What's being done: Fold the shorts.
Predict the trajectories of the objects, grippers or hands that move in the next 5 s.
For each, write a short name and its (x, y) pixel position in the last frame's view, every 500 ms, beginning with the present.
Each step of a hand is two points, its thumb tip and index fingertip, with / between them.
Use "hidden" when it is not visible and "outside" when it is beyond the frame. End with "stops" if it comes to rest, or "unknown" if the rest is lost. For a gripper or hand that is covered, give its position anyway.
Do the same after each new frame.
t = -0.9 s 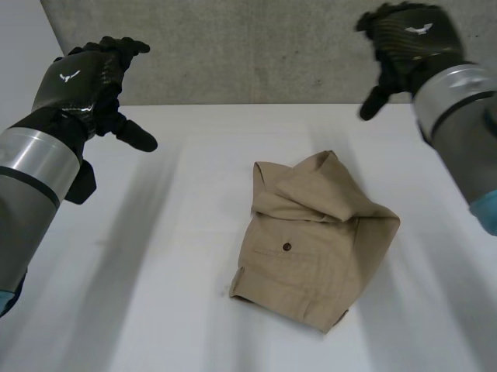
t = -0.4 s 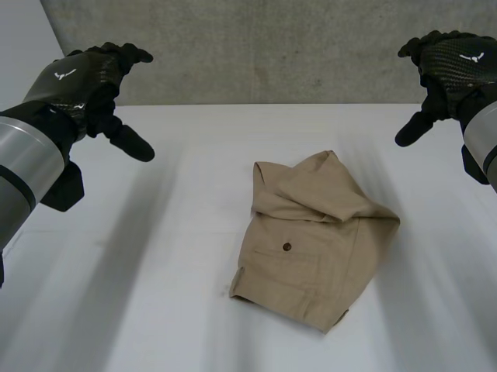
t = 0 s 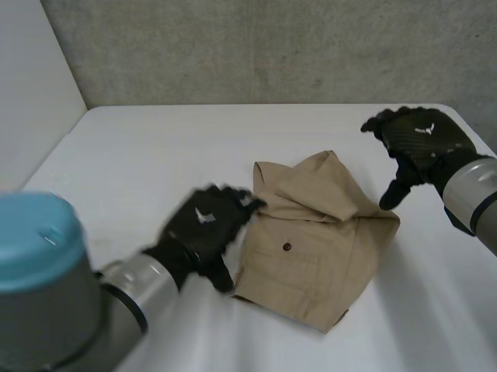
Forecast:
khaki shorts: (312, 241) (312, 241) (226, 200) (234, 202) (265, 254) (269, 248) (311, 219) (320, 213) (319, 195) (313, 193) (314, 194)
left robot hand: (229, 290)/(265, 204) (245, 303)/(269, 254) (151, 169)/(155, 150) (264, 159)/(292, 104) (223, 202)/(258, 117) (192, 238)/(219, 158) (189, 237)/(215, 159) (199, 248)/(221, 179) (221, 269)/(237, 211) (242, 264)/(251, 210) (250, 241)/(254, 199)
right robot hand: (383, 206)/(362, 129) (381, 238)/(359, 164) (381, 238)/(359, 164) (399, 225)/(381, 149) (389, 241)/(367, 178) (359, 250)/(352, 229) (405, 203)/(385, 154) (361, 281)/(337, 224) (368, 206)/(350, 172) (361, 172)/(345, 143) (358, 164)/(343, 132)

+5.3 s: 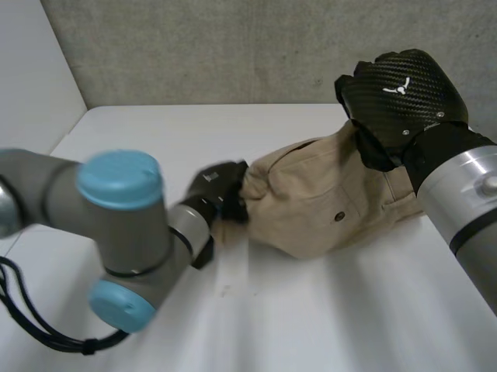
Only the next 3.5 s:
khaki shorts: (322, 193) (283, 188) (240, 37) (246, 186) (254, 246) (269, 84) (266, 155) (262, 226)
left robot hand: (244, 218)/(248, 193) (177, 147)/(183, 128) outside (168, 246)/(178, 225) (155, 291)/(175, 265) (165, 37)/(175, 12) (171, 143)/(184, 118) (177, 249)/(192, 225)
right robot hand: (368, 161)/(353, 129) (384, 167)/(367, 142) outside (350, 222)/(331, 198) (377, 298)/(351, 272) (398, 21)/(385, 1) (392, 138)/(374, 115) (386, 254)/(363, 228)

